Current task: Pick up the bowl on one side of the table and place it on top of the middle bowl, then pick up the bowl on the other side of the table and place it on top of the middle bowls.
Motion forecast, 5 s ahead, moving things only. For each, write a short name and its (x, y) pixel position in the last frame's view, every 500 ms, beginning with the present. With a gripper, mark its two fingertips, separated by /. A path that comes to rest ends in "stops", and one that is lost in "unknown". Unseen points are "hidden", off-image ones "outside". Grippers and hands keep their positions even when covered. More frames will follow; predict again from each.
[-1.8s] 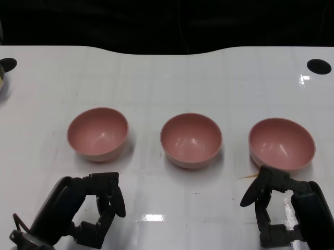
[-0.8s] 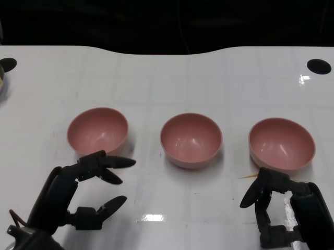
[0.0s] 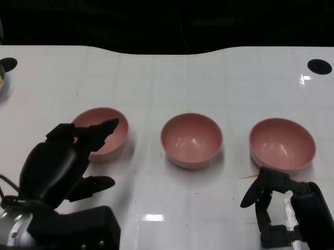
pink bowl: (98, 134) (98, 134) (102, 126) (106, 118) (135, 95) (180, 97) (191, 117) (194, 138) (194, 138) (192, 137) (191, 135)
left gripper: (115, 182)/(118, 119) (110, 173)/(118, 118) (112, 163)/(121, 126) (115, 153)/(124, 133) (141, 133)/(148, 120) (183, 137)/(186, 126) (189, 152)/(198, 134) (184, 162)/(217, 119) (187, 179)/(212, 120) (189, 184)/(212, 120) (192, 182)/(214, 115)
right gripper: (258, 201)/(241, 207) (258, 201)/(242, 207) (257, 201)/(241, 208) (256, 201)/(240, 208) (256, 202)/(239, 209) (255, 203)/(239, 210) (254, 204)/(238, 210) (254, 204)/(238, 210) stops

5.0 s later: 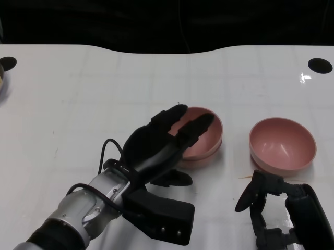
pink bowl: (282, 146) (282, 146) (282, 146) (282, 146) (282, 146) (282, 146) (283, 146) (287, 144) (262, 115) (230, 95) (206, 112)
left gripper: (192, 182)/(214, 115) (174, 162)/(190, 121) (143, 170)/(158, 164) (117, 189)/(133, 202) (113, 196)/(124, 208) (115, 197)/(125, 209) (117, 198)/(127, 210) (119, 202)/(129, 213) (120, 203)/(131, 215) (121, 204)/(131, 216) (123, 204)/(133, 216)
right gripper: (252, 204)/(236, 211) (251, 204)/(235, 211) (250, 204)/(234, 211) (251, 201)/(235, 203) (254, 188)/(245, 166) (260, 179)/(260, 127) (268, 181)/(264, 132) (270, 178)/(264, 148) (249, 148)/(246, 128) (217, 132)/(216, 118) (205, 145)/(195, 126)

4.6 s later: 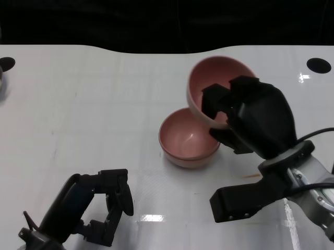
pink bowl: (223, 93) (202, 116) (190, 132) (189, 134) (190, 133) stops
left gripper: (122, 204)/(131, 216) (124, 204)/(133, 216) (125, 204)/(135, 216) (126, 204)/(136, 216) (126, 204)/(136, 216) (126, 205)/(137, 217) (127, 205)/(137, 218) (128, 205)/(137, 217) (128, 203)/(138, 214) (123, 202)/(133, 213) (117, 199)/(127, 210)
right gripper: (210, 131)/(209, 118) (204, 149)/(192, 128) (198, 160)/(178, 127) (194, 167)/(173, 121) (195, 181)/(173, 133) (193, 186)/(172, 135) (194, 184)/(177, 125) (207, 191)/(195, 134) (232, 197)/(219, 174) (253, 203)/(239, 201) (262, 205)/(249, 210)

